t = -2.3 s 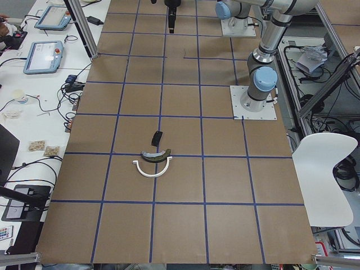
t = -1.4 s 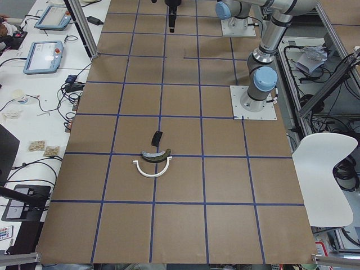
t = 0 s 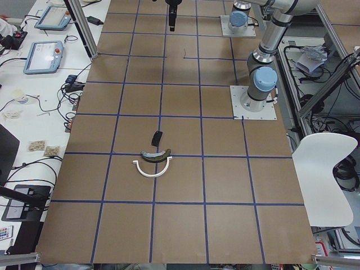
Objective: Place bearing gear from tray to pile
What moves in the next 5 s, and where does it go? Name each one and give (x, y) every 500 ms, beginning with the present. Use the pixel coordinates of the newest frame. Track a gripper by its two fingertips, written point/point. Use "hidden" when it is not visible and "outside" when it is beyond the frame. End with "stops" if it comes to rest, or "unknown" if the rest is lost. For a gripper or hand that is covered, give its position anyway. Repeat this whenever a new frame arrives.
robot's left gripper: (172, 32)/(174, 20) (177, 37)/(179, 25) (175, 38)/(178, 27) (172, 37)/(175, 26) (174, 40)/(175, 28) (172, 40)/(172, 28) (174, 41)/(169, 31) (176, 44)/(169, 36) (179, 49)/(172, 42) (181, 50)/(176, 45) (179, 46)/(178, 45)
robot's right gripper: outside outside (177, 22)/(179, 20) (178, 30)/(180, 28) (176, 28)/(180, 23) (176, 9)/(177, 2) outside outside outside outside outside

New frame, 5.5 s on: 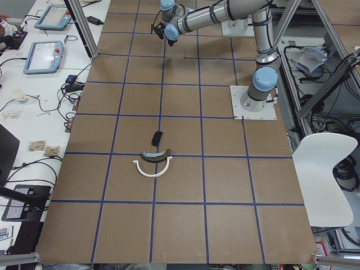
small black bearing gear: (171, 45) (172, 70) (173, 95) (174, 120) (174, 127) (173, 130) stops
robot's left gripper: (171, 46)/(170, 45) (163, 66)/(162, 65) (166, 95)/(166, 93) (175, 122)/(175, 120) (175, 127)/(174, 123) (169, 125)/(168, 111) (169, 121)/(168, 107) (166, 103)/(164, 90) (164, 74)/(161, 63) (162, 59)/(159, 49) (162, 59)/(160, 51)
robot's right gripper: outside outside outside outside outside (158, 8)/(159, 6) (158, 43)/(159, 41) (159, 45)/(162, 41) outside outside outside

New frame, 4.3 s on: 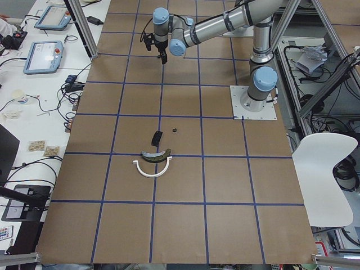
small black bearing gear: hidden hidden (160, 57) (160, 57) (160, 57) (161, 69) (164, 87) (167, 106) (169, 114) (171, 119) (173, 124)
robot's left gripper: (164, 64)/(160, 53) (161, 58)/(158, 49) (162, 59)/(160, 53) (161, 60)/(160, 54) (161, 60)/(160, 57) (159, 60)/(158, 58) (154, 78)/(154, 76) (166, 106)/(166, 103) (176, 122)/(176, 119) (178, 125)/(178, 122) (175, 126)/(175, 123)

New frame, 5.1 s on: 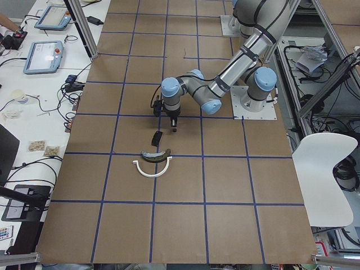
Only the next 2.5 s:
robot's left gripper: (175, 126)/(175, 123) (174, 127)/(174, 119) (167, 97)/(167, 84) (171, 48)/(170, 37) (173, 43)/(173, 32) (169, 41)/(169, 30)

